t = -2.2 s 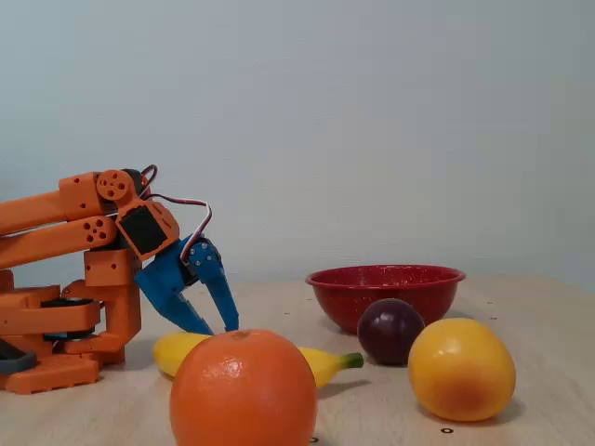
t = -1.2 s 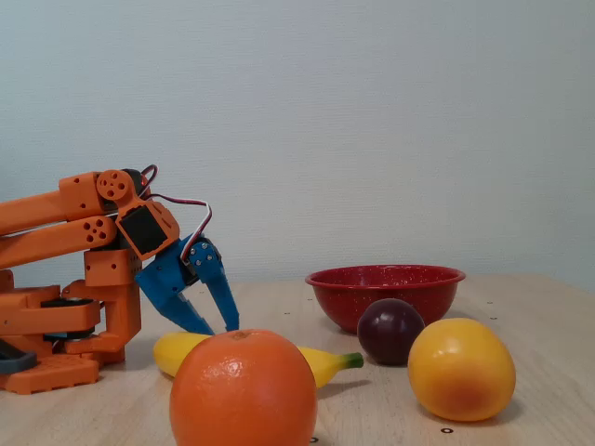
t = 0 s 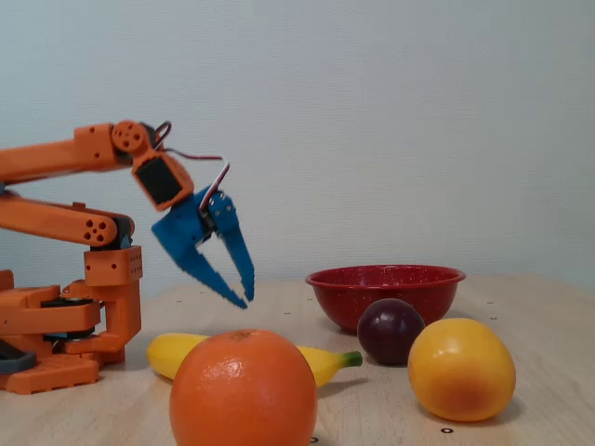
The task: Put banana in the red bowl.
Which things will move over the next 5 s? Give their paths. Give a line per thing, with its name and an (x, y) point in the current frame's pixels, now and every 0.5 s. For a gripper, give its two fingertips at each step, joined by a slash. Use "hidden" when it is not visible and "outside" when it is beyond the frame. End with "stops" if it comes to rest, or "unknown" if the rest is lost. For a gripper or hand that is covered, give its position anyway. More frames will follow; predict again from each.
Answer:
yellow banana: (249, 363) (249, 363) (249, 363) (249, 363) (249, 363) (249, 363) (248, 363) (245, 364) (241, 363) (235, 354) (258, 325)
gripper: (245, 311)/(245, 311) (231, 273)/(231, 273) (196, 273)/(196, 273) (153, 297)/(200, 292) (171, 341)/(226, 328) (187, 376)/(246, 355) (193, 401)/(247, 377) (205, 405)/(252, 382) (215, 407)/(245, 392) (204, 392)/(233, 379) (222, 362)/(253, 353)

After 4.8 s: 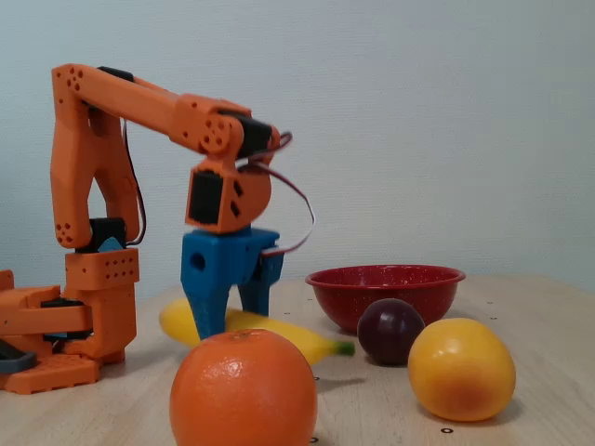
yellow banana: (253, 336) (271, 298) (306, 240) (341, 210) (349, 225) (357, 241) (362, 254) (365, 265) (368, 273) stops
gripper: (213, 374)/(245, 364) (236, 331)/(267, 325) (282, 273)/(308, 266) (357, 226)/(374, 213) (375, 237)/(385, 224) (376, 267)/(383, 256) (387, 275)/(391, 263) (388, 277)/(392, 267) (405, 251)/(405, 251) (393, 216)/(393, 216) (337, 208)/(337, 208)

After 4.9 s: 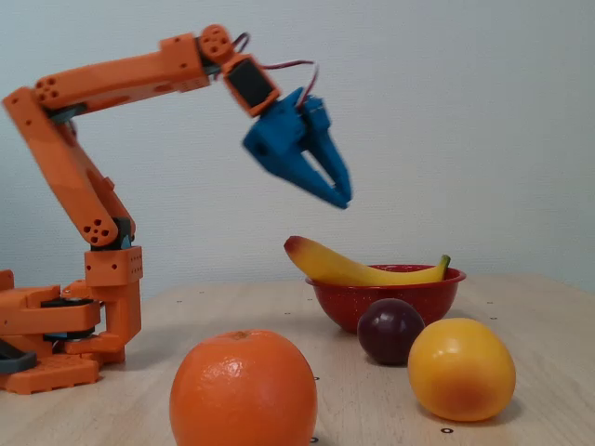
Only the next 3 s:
gripper: (350, 203)/(350, 203) (292, 227)/(292, 227) (260, 279)/(260, 279) (239, 347)/(239, 347) (231, 362)/(231, 362) stops

